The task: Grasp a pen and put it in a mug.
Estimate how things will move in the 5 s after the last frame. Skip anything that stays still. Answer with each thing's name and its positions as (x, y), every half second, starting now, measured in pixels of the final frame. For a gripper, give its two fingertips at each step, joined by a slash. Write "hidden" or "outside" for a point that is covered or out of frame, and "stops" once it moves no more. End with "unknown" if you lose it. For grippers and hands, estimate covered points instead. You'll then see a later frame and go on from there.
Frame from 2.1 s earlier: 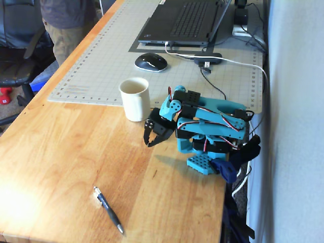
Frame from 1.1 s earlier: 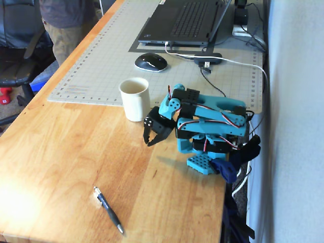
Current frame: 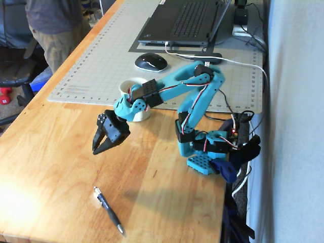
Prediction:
gripper: (93, 153)/(93, 153) (93, 173)/(93, 173) (94, 191)/(104, 184) (98, 198)/(110, 190) (91, 206)/(102, 198) (90, 206)/(101, 199) (90, 207)/(99, 201) (92, 208)/(96, 205) (94, 209)/(97, 207) stops

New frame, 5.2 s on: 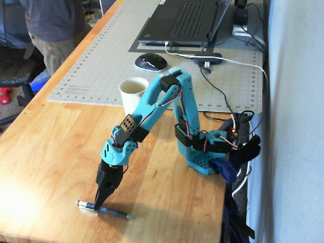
blue and silver pen: (105, 210) (98, 200) (90, 191) (81, 159) (76, 99) (91, 65) (108, 66) (125, 66) (132, 76) (132, 89) hidden
gripper: (95, 209)/(96, 206) (95, 209)/(96, 207) (89, 205)/(89, 202) (65, 163)/(65, 161) (65, 90)/(66, 87) (92, 52)/(94, 51) (121, 35)/(124, 34) (127, 58)/(130, 56) (128, 66)/(135, 62) (111, 59)/(120, 50) (106, 81)/(106, 76)

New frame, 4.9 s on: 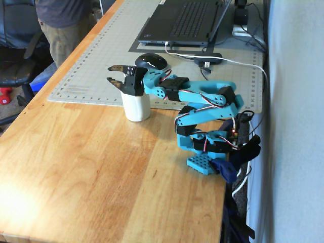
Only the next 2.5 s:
gripper: (107, 78)/(108, 71) (113, 120)/(110, 116) (137, 144)/(134, 141) (147, 150)/(143, 147) stops

